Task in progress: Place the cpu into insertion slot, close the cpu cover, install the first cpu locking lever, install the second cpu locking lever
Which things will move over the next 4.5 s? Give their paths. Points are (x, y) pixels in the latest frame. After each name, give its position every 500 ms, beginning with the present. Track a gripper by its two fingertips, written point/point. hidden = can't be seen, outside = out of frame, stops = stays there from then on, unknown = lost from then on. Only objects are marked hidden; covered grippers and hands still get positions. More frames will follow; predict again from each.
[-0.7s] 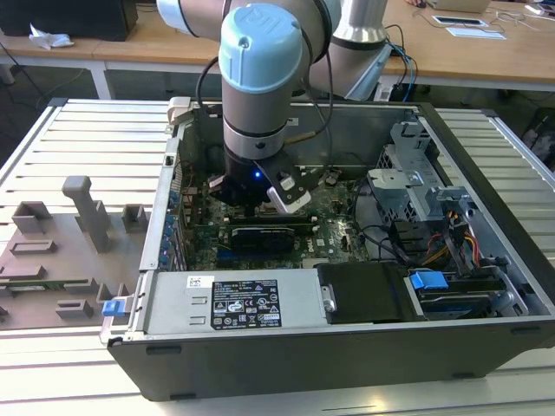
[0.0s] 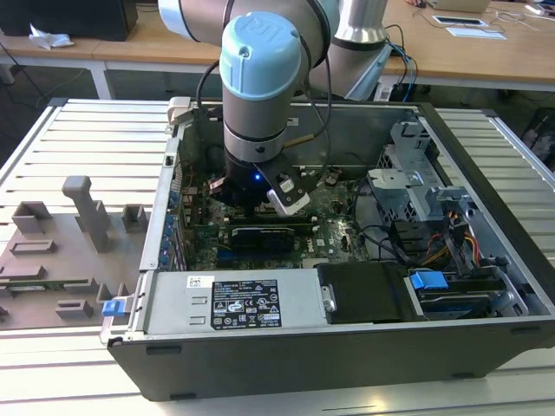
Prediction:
gripper: (250, 213)/(249, 213) (250, 213)/(250, 213) (251, 211)/(251, 211) (266, 206)/(266, 206) (276, 204)/(275, 204) (279, 201)/(279, 201) (279, 201)/(279, 201) (281, 192)/(281, 192) (282, 180)/(282, 180) (283, 176)/(282, 176)

